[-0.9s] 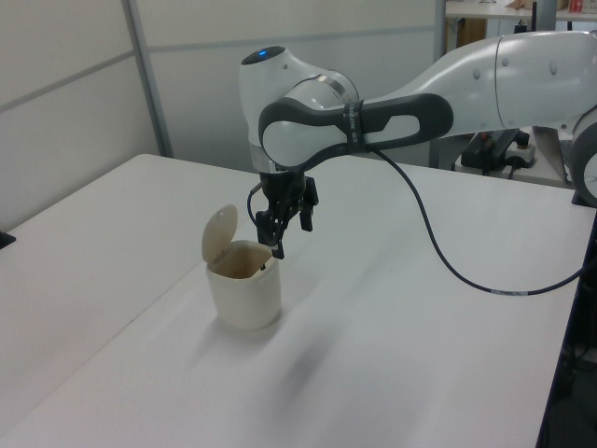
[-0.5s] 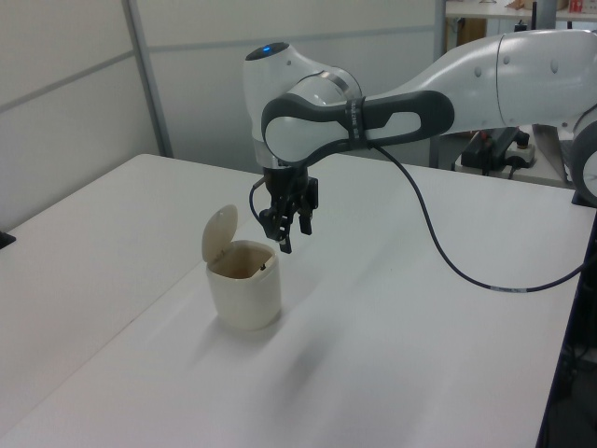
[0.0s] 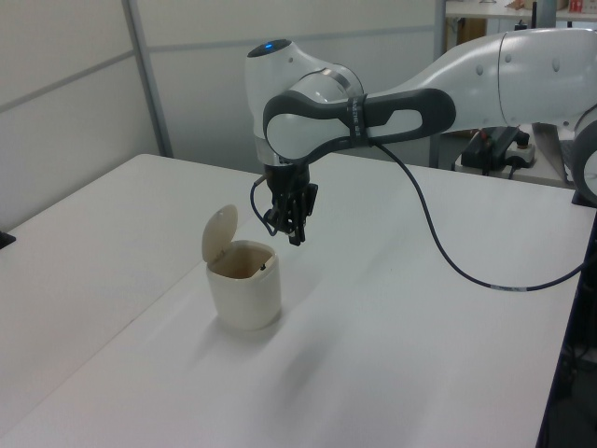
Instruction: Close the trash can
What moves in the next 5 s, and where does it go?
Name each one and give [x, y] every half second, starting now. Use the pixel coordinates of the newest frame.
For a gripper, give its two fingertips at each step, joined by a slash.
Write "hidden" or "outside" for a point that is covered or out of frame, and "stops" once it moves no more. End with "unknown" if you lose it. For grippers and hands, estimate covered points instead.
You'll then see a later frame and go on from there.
cream trash can lid: [219, 234] [219, 234] [219, 234] [221, 235] [232, 243] [242, 257] stops
gripper: [300, 239]/[295, 244] [281, 231]/[281, 231] [212, 180]/[212, 180] [209, 207]/[209, 207] [236, 231]/[236, 231] [263, 253]/[263, 254] [263, 254]/[263, 254] [264, 255]/[263, 255] [265, 254]/[264, 255] [277, 236]/[268, 241] [299, 219]/[276, 235]

